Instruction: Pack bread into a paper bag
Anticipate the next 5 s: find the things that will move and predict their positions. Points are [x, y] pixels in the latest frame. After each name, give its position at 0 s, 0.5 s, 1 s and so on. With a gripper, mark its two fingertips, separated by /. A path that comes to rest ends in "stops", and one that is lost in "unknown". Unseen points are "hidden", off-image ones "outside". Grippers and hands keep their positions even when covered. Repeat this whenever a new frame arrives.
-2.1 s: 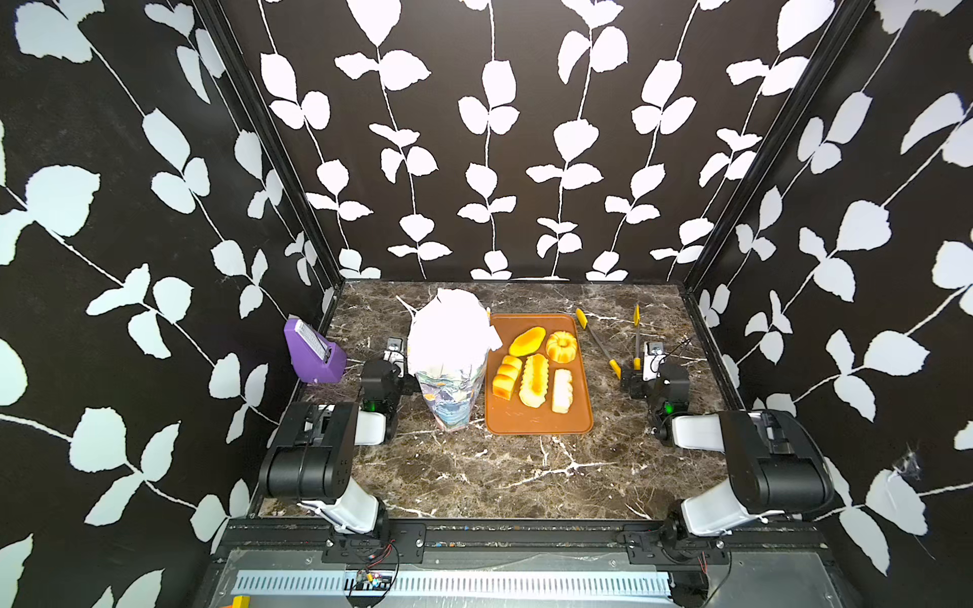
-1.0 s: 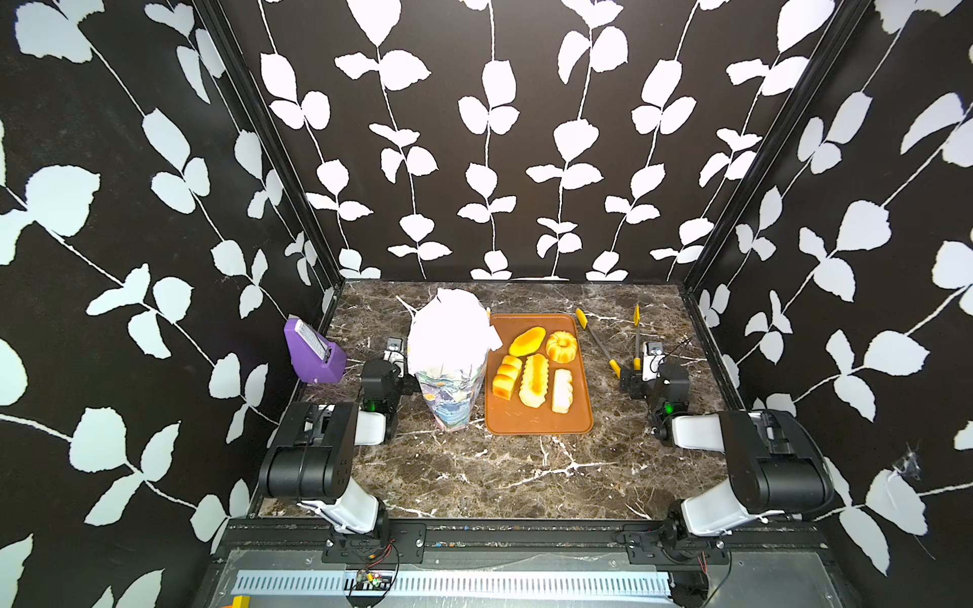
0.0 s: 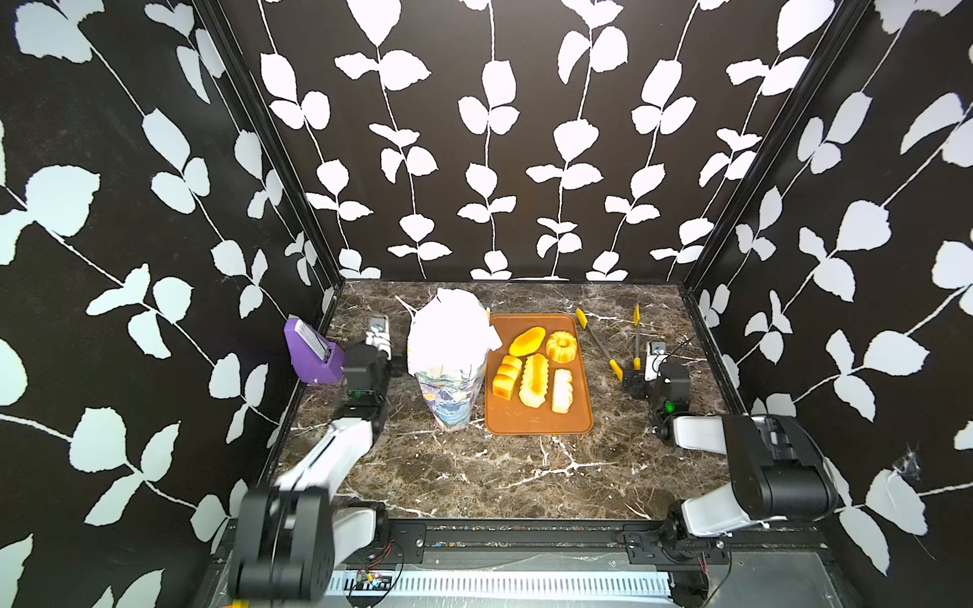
robot's left gripper: [367, 338]/[407, 340] [334, 293]/[378, 282] [378, 299]/[394, 271] [361, 426]/[381, 378] [378, 422]/[403, 377] [426, 389]/[452, 353] [437, 380]/[442, 373] [440, 374]/[440, 373] stops
robot's right gripper: [626, 367]/[662, 367] [631, 305]/[670, 309] [614, 337]/[646, 351] [608, 348]/[644, 359] [594, 354]/[631, 362] [601, 352]/[639, 360] [608, 358]/[647, 365] [614, 374]/[654, 381] [614, 393]/[651, 400] [607, 390]/[641, 398] [599, 373]/[632, 377]

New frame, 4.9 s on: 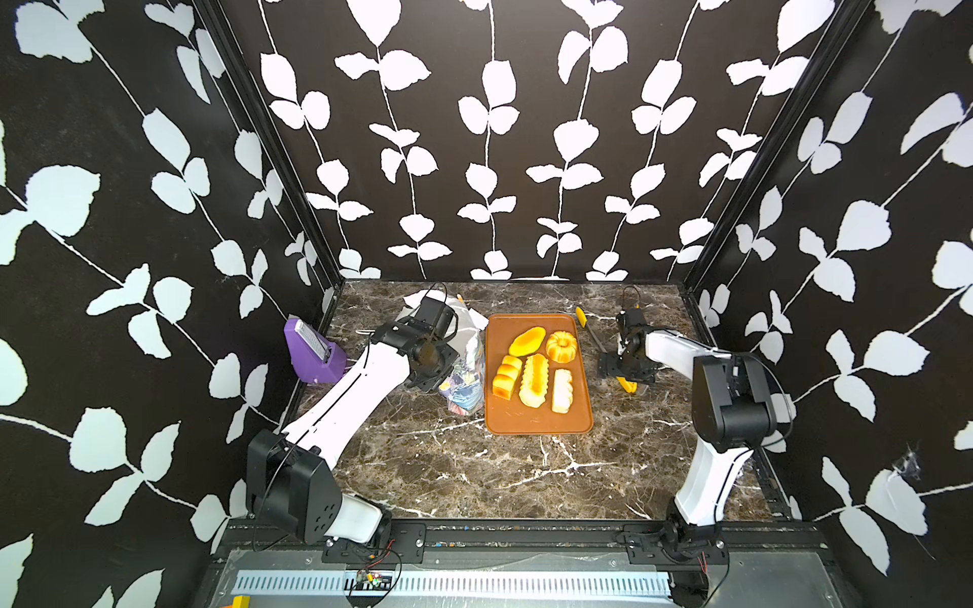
yellow-tipped metal tongs: [616, 348] [613, 346] [611, 345] [610, 344] [608, 344] [606, 343] [610, 343] [605, 349] [597, 362] stops
robot's left gripper: [445, 374]/[445, 373] [445, 373]/[446, 373] [446, 371]/[447, 370] [446, 371]/[447, 371] [446, 373]/[447, 372] [444, 375]/[445, 375] [444, 376]/[445, 376] [442, 374]/[443, 374] [439, 360]/[440, 359] [430, 364]/[443, 357] [397, 366]/[428, 350]
robot's right gripper: [600, 375]/[633, 380] [597, 365]/[629, 369] [596, 354]/[627, 360] [595, 354]/[626, 362] [594, 365]/[624, 370] [596, 364]/[620, 367] [602, 364]/[613, 365] [599, 372]/[610, 373] [592, 383]/[603, 384] stops

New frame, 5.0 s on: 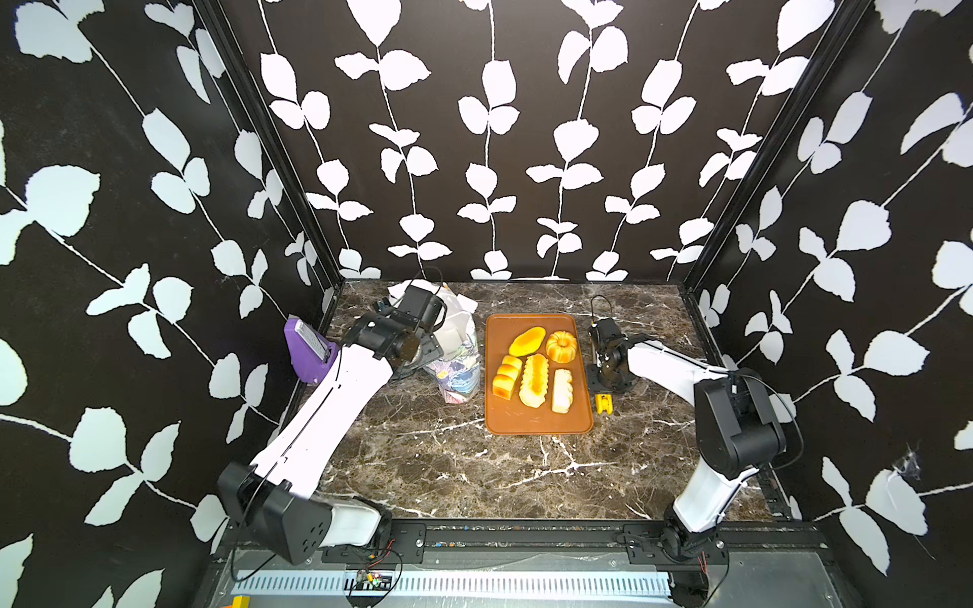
yellow-tipped metal tongs: [599, 366] [599, 369] [610, 357] [583, 377] [555, 389] [555, 384] [559, 387] [569, 386] [579, 385] [598, 414] [594, 434]
robot's left gripper: [396, 366]/[428, 350] [390, 336]/[424, 323] [483, 285]/[510, 282] [523, 294]/[547, 291] [539, 309]/[558, 307] [543, 321]/[551, 320] [540, 337]/[547, 336] [541, 311]/[558, 311] [516, 287]/[541, 285] [478, 293]/[505, 290] [469, 302]/[496, 297]
robot's right gripper: [594, 389]/[606, 390] [593, 391]/[605, 391] [602, 385]/[615, 385] [580, 408]/[593, 407] [555, 421]/[568, 418] [553, 410]/[566, 408] [556, 404]/[570, 401] [558, 388]/[572, 386] [576, 406]/[590, 405] [597, 439]/[611, 439] [590, 458]/[605, 457]

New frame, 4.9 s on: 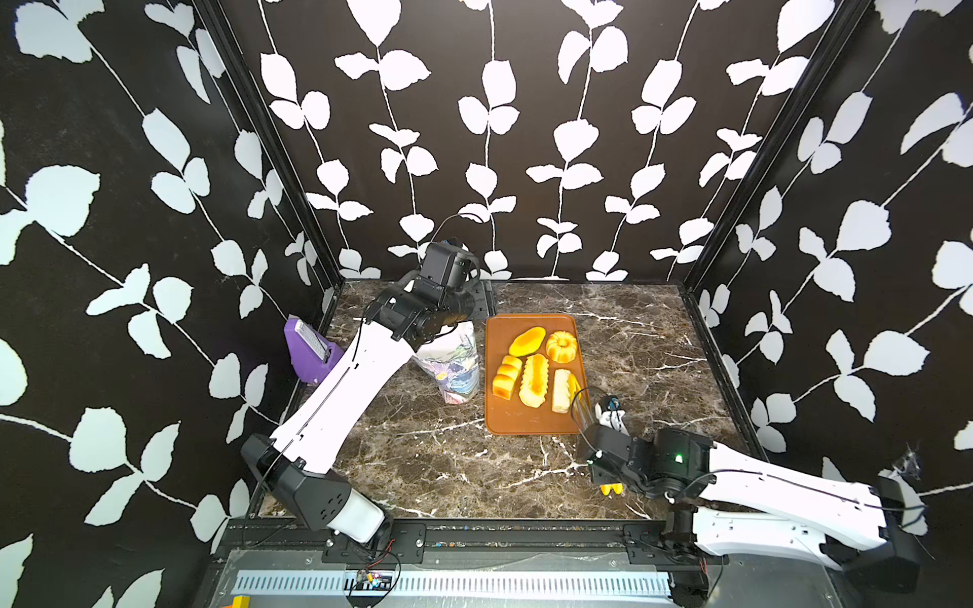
yellow-tipped metal tongs: [594, 433] [594, 435] [581, 431] [568, 441] [578, 445] [576, 460] [584, 452] [595, 438] [578, 448] [569, 454] [572, 454]
robot's left gripper: [469, 301]/[496, 297] [470, 302]/[497, 298] [464, 302]/[492, 298] [450, 309]/[480, 306] [441, 321]/[471, 319] [439, 326]/[469, 324] [440, 331]/[470, 329] [441, 333]/[471, 330] stops
robot's right gripper: [591, 456]/[606, 455] [593, 457]/[607, 457] [584, 455]/[598, 454] [563, 466]/[579, 465] [575, 470]/[590, 470] [576, 495]/[592, 495] [571, 457]/[589, 457] [597, 462]/[614, 462] [569, 476]/[584, 476] stops

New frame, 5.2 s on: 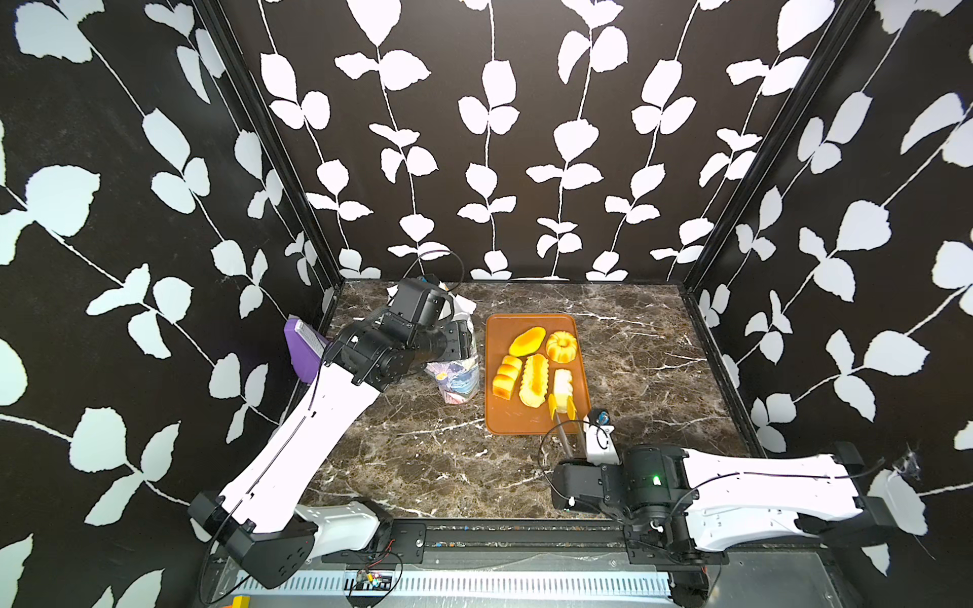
yellow-tipped metal tongs: [575, 453] [580, 451] [580, 445] [580, 438] [574, 416] [546, 389] [510, 387] [488, 390] [484, 391] [479, 394] [474, 389]
pale ridged bread roll: [562, 391] [562, 391] [564, 391] [567, 389] [559, 365] [525, 334] [483, 327] [459, 326] [454, 327] stops
robot's left gripper: [440, 340]/[470, 337] [442, 341]/[472, 339] [443, 342]/[473, 340] [441, 341]/[471, 339] [430, 334]/[462, 332] [407, 334]/[442, 329] [400, 356]/[436, 349] [388, 366]/[423, 355] [388, 357]/[421, 343] [404, 345]/[411, 343] [412, 343]/[413, 343]
robot's right gripper: [572, 470]/[593, 471] [577, 466]/[601, 468] [573, 461]/[597, 464] [575, 460]/[591, 462] [578, 444]/[594, 445] [549, 416]/[565, 414] [527, 420]/[545, 414] [503, 426]/[521, 417] [501, 427]/[518, 418] [495, 429]/[513, 420] [490, 432]/[507, 423]

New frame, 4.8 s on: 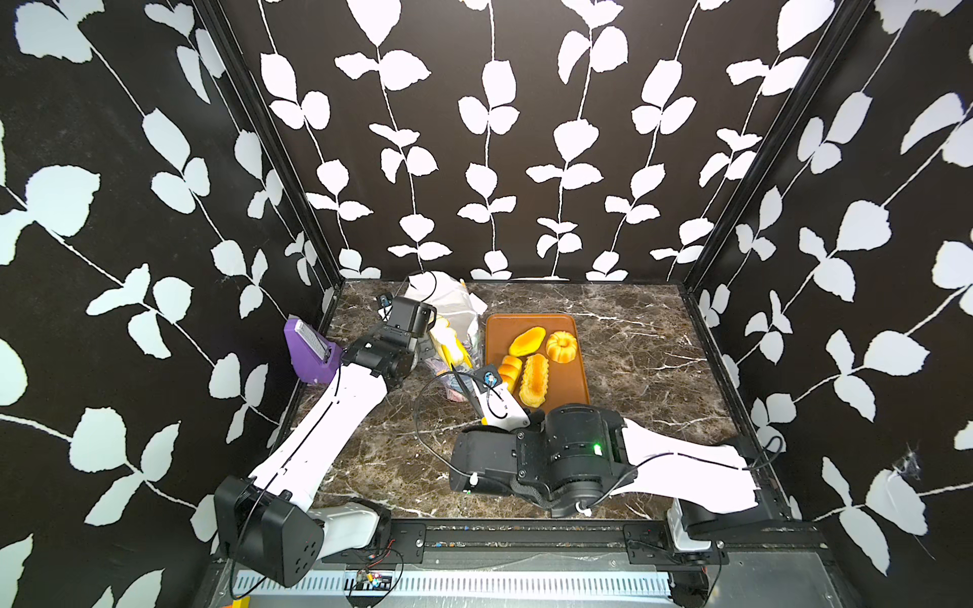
white patterned paper bag: [447, 333] [442, 329] [430, 327] [424, 325] [421, 327] [422, 328] [423, 328] [423, 328] [425, 328] [432, 328] [433, 328]
yellow-tipped metal tongs: [473, 398] [475, 375] [475, 359] [447, 355] [447, 348] [445, 354] [443, 356] [442, 356] [442, 356] [443, 354] [453, 345]
pale ridged bread roll: [445, 337] [450, 320] [450, 306] [421, 308] [421, 303] [419, 311] [418, 315] [418, 315] hidden hidden hidden
robot's right gripper: [489, 434]/[507, 425] [488, 415]/[504, 408] [486, 388]/[502, 382] [457, 385]/[472, 378] [453, 373]/[469, 366] stops

